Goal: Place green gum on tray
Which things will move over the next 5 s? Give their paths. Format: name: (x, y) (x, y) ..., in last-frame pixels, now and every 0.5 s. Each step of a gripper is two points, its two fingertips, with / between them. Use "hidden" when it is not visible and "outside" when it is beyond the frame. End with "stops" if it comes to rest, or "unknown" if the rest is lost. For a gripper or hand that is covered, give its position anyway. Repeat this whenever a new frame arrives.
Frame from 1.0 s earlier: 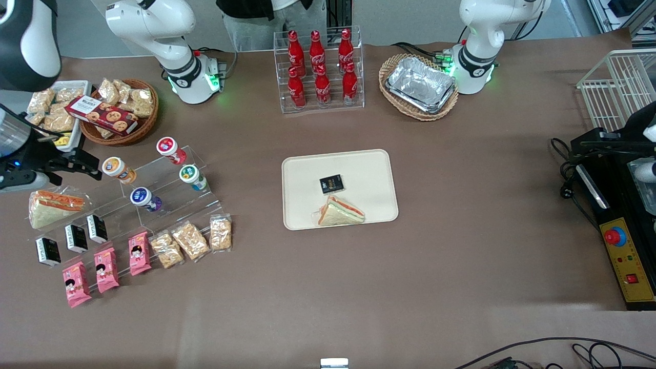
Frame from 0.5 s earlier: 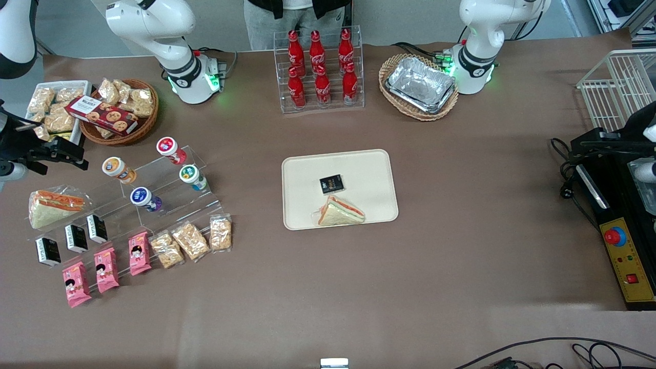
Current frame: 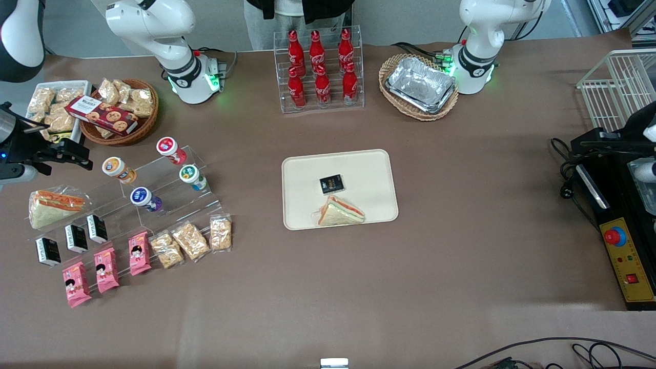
gripper: (53, 171)/(91, 167) (69, 168)/(107, 163) (127, 136)/(162, 135) (130, 129)/(164, 128) (147, 147)/(178, 146) (159, 159)/(189, 158) (164, 166)/(193, 165) (169, 174)/(198, 172) (172, 177)/(200, 175) (174, 176)/(202, 174) (179, 177)/(203, 175)

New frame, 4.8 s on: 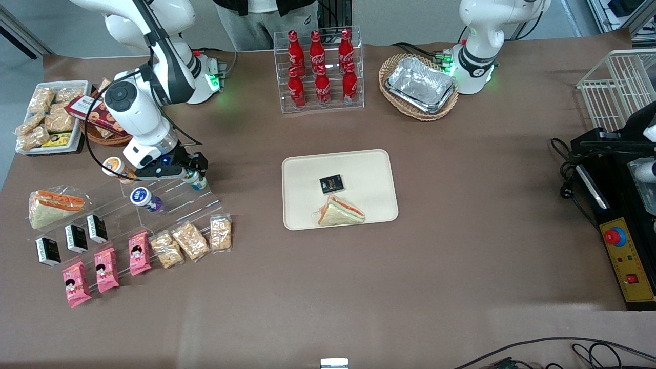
green-lidded gum bottle: (193, 177) (193, 177) (192, 167) (192, 158) (216, 151) (281, 151) (290, 159) (297, 166) stops
gripper: (177, 177)/(204, 175) (183, 178)/(200, 177) (177, 180)/(195, 179) (137, 157)/(159, 156) (206, 132)/(229, 132) (269, 150)/(289, 150) (287, 167)/(304, 167) (291, 167)/(307, 167) (285, 167)/(311, 166) (261, 156)/(291, 155) (161, 184)/(194, 180)

